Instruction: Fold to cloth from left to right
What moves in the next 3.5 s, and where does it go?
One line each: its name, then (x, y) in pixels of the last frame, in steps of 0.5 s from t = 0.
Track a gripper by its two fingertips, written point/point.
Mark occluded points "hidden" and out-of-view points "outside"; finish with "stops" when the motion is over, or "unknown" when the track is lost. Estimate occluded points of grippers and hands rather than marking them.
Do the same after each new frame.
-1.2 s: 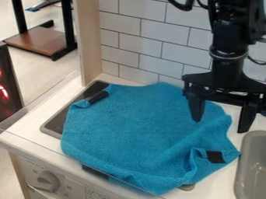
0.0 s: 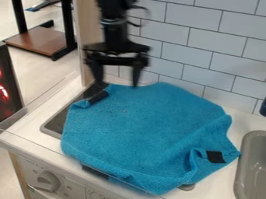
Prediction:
blue cloth: (147, 135) (147, 135) (147, 135) (145, 135) (141, 135) (141, 134) (149, 136) (158, 143)
black robot gripper: (100, 85)/(135, 88) (81, 91)/(114, 95) (69, 99)/(97, 104) (74, 103)/(92, 108) (76, 102)/(85, 106) (91, 91)/(99, 96) (123, 92)/(131, 97) (150, 111)/(158, 116)

